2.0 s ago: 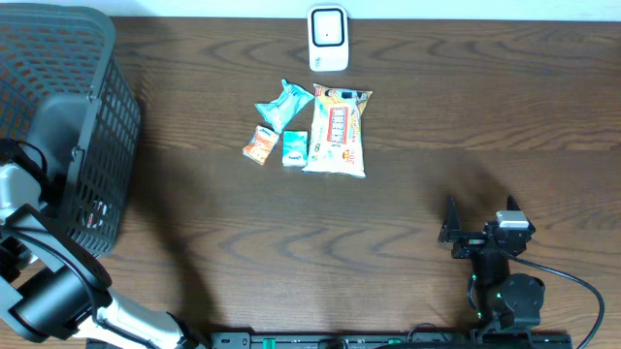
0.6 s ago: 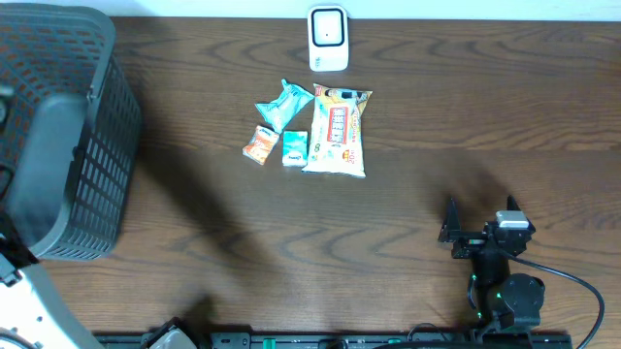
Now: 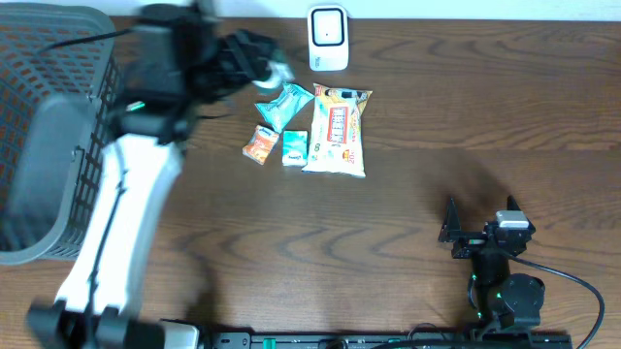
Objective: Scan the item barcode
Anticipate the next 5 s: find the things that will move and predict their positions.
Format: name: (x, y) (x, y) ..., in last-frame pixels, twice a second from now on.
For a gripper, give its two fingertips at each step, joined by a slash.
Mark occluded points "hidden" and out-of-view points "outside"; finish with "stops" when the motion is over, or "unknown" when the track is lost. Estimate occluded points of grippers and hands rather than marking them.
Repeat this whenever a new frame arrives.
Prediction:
dark green square packet: (272, 75) (371, 114) (383, 146) (382, 163) stops
left gripper: (276, 58)/(267, 78) (380, 102)/(371, 117) (393, 120)/(386, 138) (391, 111)/(386, 133) (333, 116)/(330, 139) (271, 136)/(272, 158) (257, 137)/(260, 156) (238, 134)/(243, 152) (220, 132)/(226, 147) stops
right gripper: (451, 197)/(511, 196) (451, 197)/(511, 196) (451, 197)/(511, 196) (451, 197)/(511, 196) (451, 197)/(511, 196) (451, 197)/(511, 196) (451, 197)/(511, 196) (451, 197)/(511, 196) (451, 197)/(511, 196) (451, 197)/(511, 196) (444, 198)/(498, 194)

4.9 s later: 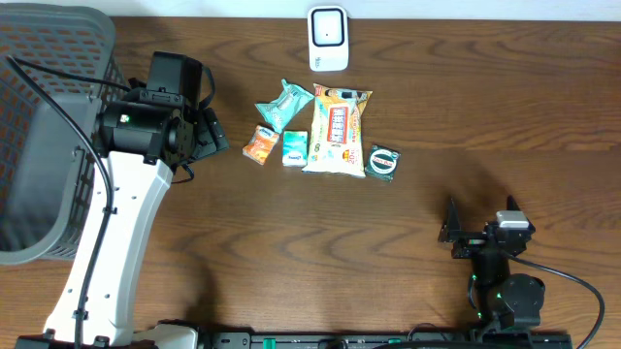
right gripper: (451, 197)/(511, 196) (444, 206)/(487, 189) (498, 207)/(544, 174) (473, 122)/(543, 92) (408, 151)/(385, 110) (394, 152)/(369, 120) (361, 132)/(348, 106) (342, 116)/(345, 92) (351, 108)/(344, 93) (354, 109)/(343, 95) (341, 120)/(342, 100)

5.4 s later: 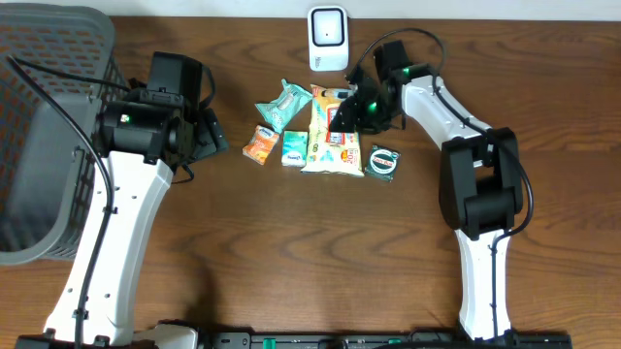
dark green square packet: (382, 163) (382, 163) (382, 163) (378, 164) (350, 174) (336, 179) (336, 179) (336, 179) (323, 167) (315, 159) (315, 159)
large pale yellow snack bag: (335, 131) (375, 118) (415, 105) (409, 141) (406, 133) (402, 117) (387, 130) (378, 142) stops
right gripper: (331, 129)/(342, 105) (358, 120)/(370, 106) (385, 111)/(398, 107) (380, 144)/(394, 137) (376, 139)/(390, 132) (369, 144)/(382, 138) (349, 157)/(371, 145) (342, 185)/(369, 170) (333, 173)/(356, 163) (353, 134)/(376, 130) (393, 112)/(416, 111)

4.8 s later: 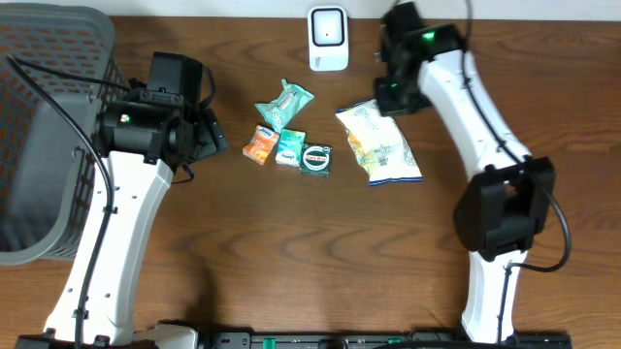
large pale yellow snack bag: (378, 142) (378, 142) (373, 150) (367, 159) (368, 156) (371, 151) (369, 153) (367, 155) (370, 157) (373, 160) (375, 164)
right gripper: (381, 114)/(404, 112) (410, 108)/(435, 108) (385, 126)/(410, 125) (360, 145)/(385, 142) (362, 136)/(385, 135) (364, 154)/(388, 151) (362, 146)/(385, 143) (361, 130)/(381, 129) (357, 153)/(377, 152) (373, 171)/(395, 169) (365, 188)/(387, 186)

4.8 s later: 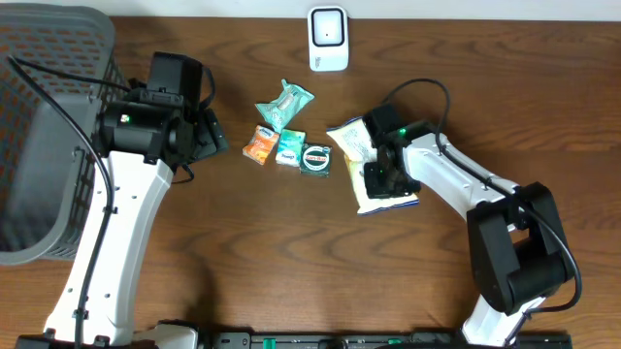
large pale yellow snack bag: (374, 164) (376, 165) (378, 166) (387, 170) (386, 171) (385, 171) (381, 171) (376, 167) (389, 126) (361, 106) (346, 108)
right gripper: (369, 197)/(391, 194) (361, 179)/(382, 176) (353, 160)/(372, 158) (379, 180)/(402, 176) (385, 160)/(398, 144) (390, 138)/(393, 108) (390, 152)/(386, 141) (380, 158)/(384, 152) (399, 124)/(396, 115) (372, 102)/(369, 95) (357, 103)/(354, 96)

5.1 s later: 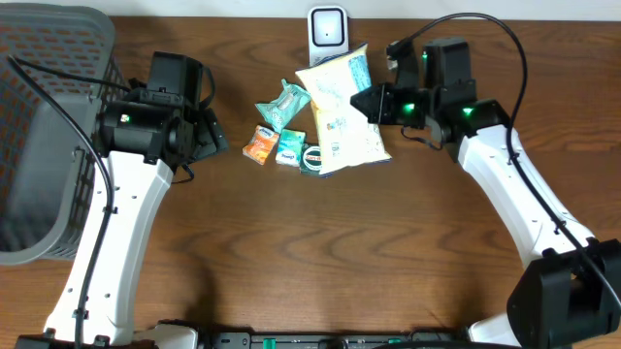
large pale yellow snack bag: (343, 111) (343, 111) (343, 111) (348, 114) (400, 133) (429, 152) (380, 184) (378, 184) (372, 169) (349, 80) (335, 29)
right gripper: (353, 105)/(350, 98) (350, 105)/(347, 98) (350, 105)/(347, 98) (356, 108)/(353, 101) (393, 139)/(393, 112) (390, 171)/(398, 157) (320, 178)/(342, 188) (369, 164)/(361, 137) (371, 175)/(364, 150) (351, 96)/(348, 73) (340, 55)/(340, 34)

